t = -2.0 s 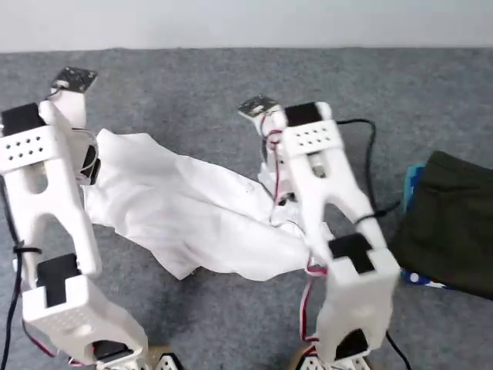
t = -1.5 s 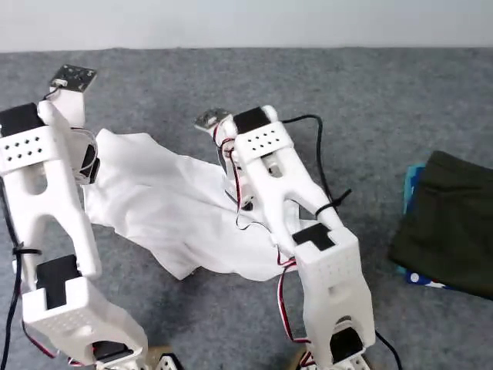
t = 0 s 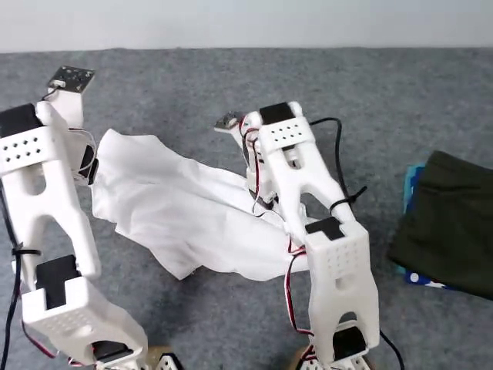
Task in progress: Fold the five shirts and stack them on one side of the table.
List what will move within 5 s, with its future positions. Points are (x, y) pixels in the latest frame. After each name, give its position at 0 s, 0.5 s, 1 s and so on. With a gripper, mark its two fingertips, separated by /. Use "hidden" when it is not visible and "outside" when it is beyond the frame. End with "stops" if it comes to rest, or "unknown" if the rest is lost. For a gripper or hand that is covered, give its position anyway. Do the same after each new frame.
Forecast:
white printed T-shirt: (203, 210) (203, 210) (203, 210) (204, 210) (207, 211) (211, 213) (212, 215) (213, 222) (213, 226) stops
left gripper: (91, 185)/(82, 188) (91, 185)/(82, 188) (91, 185)/(82, 188) (91, 185)/(82, 188) (98, 177)/(88, 181) (124, 159)/(108, 164) (140, 169)/(126, 172) (130, 207)/(121, 208) (129, 189)/(111, 192) (139, 170)/(117, 175) (140, 173)/(129, 177)
right gripper: (273, 209)/(283, 201) (276, 212)/(293, 199) (267, 212)/(283, 199) (283, 213)/(289, 206) (300, 201)/(306, 197) (320, 205)/(326, 200) (319, 210)/(324, 206) stops

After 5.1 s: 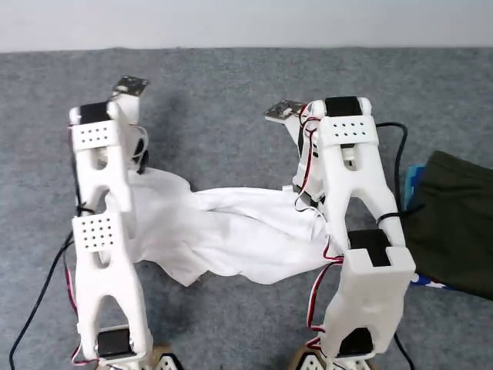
white printed T-shirt: (213, 226) (219, 211) (213, 172) (201, 132) (194, 141) (199, 186) (208, 172) (224, 156) (226, 169) (225, 190) (226, 207)
left gripper: (140, 173)/(131, 177) (136, 134)/(129, 136) (96, 47)/(89, 50) (38, 23)/(34, 29) (2, 19)/(0, 27) outside (87, 37)/(78, 42) (122, 25)/(114, 29) (131, 73)/(125, 76) (135, 136)/(129, 139) (141, 209)/(135, 211)
right gripper: (319, 210)/(324, 206) (328, 184)/(334, 179) (346, 130)/(353, 124) (391, 80)/(404, 70) (442, 70)/(459, 60) (433, 110)/(447, 105) (366, 116)/(374, 109) (343, 74)/(351, 69) (343, 98)/(349, 93) (348, 138)/(354, 134) (354, 175)/(360, 170)

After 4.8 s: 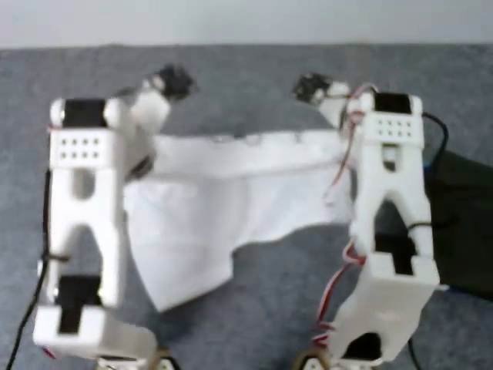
white printed T-shirt: (225, 202) (228, 211) stops
left gripper: (137, 173)/(131, 177) (147, 249)/(138, 248) (149, 264)/(133, 254) (119, 252)/(99, 240) (33, 252)/(20, 248) (21, 256)/(9, 253) stops
right gripper: (350, 163)/(357, 158) (357, 188)/(365, 182) (353, 195)/(370, 182) (314, 196)/(335, 182) (224, 226)/(243, 209) (213, 254)/(228, 234) (210, 271)/(222, 247) (210, 275)/(222, 252) (210, 280)/(222, 258) (195, 287)/(206, 268) (189, 291)/(196, 280)

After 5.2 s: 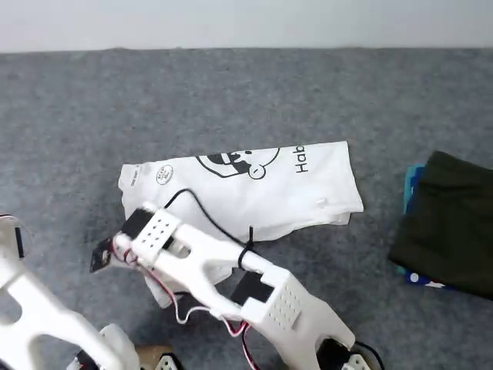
white printed T-shirt: (230, 210) (232, 204) (235, 198) (236, 194) stops
right gripper: (187, 293)/(193, 285) (185, 259)/(190, 252) (182, 224)/(188, 218) (197, 207)/(203, 200) (172, 210)/(180, 200) (167, 229)/(176, 220) (176, 214)/(185, 205) (191, 205)/(199, 196) (207, 209)/(215, 201) (207, 212)/(215, 203) (226, 212)/(239, 201)

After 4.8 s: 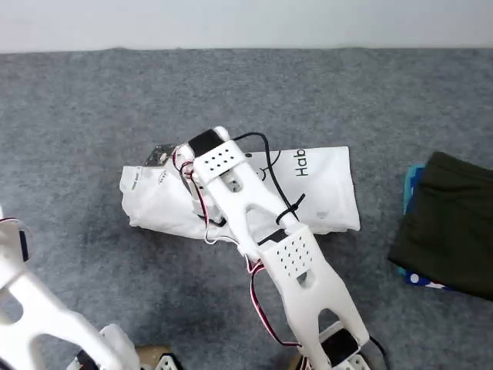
white printed T-shirt: (240, 195) (239, 196) (239, 196) (239, 196) (239, 197) (224, 195) (196, 195) (184, 193) (176, 193) (173, 194) (171, 196)
left gripper: (21, 258)/(9, 255) (21, 258)/(9, 255) (21, 258)/(9, 255) (21, 258)/(9, 255) (21, 258)/(9, 255) (21, 258)/(9, 255) (21, 258)/(9, 255) (23, 259)/(12, 256) (30, 263)/(18, 261) stops
right gripper: (222, 224)/(230, 214) (233, 194)/(253, 180) (310, 189)/(337, 183) (325, 196)/(354, 194) (333, 199)/(342, 197) (288, 185)/(297, 181) (209, 176)/(216, 170) (163, 193)/(169, 187) (141, 189)/(147, 183) (133, 191)/(140, 183) (147, 205)/(160, 189)

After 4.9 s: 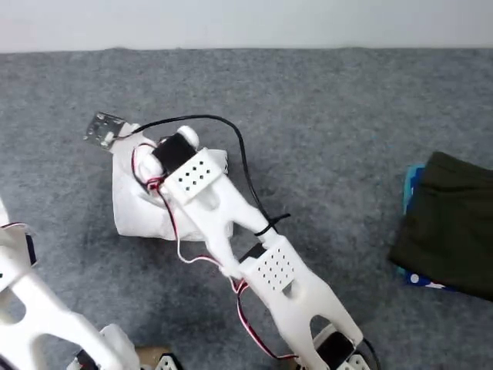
white printed T-shirt: (172, 194) (170, 202) (170, 202) (170, 202) (171, 203) (171, 204) (172, 204) stops
right gripper: (153, 199)/(166, 184) (126, 227)/(137, 210) (143, 198)/(156, 182) (185, 196)/(201, 180) (195, 191)/(211, 176) (205, 187)/(221, 173) (213, 193)/(229, 179) (218, 207)/(235, 191) (223, 221)/(241, 204) (219, 227)/(237, 210) (212, 231)/(231, 214)

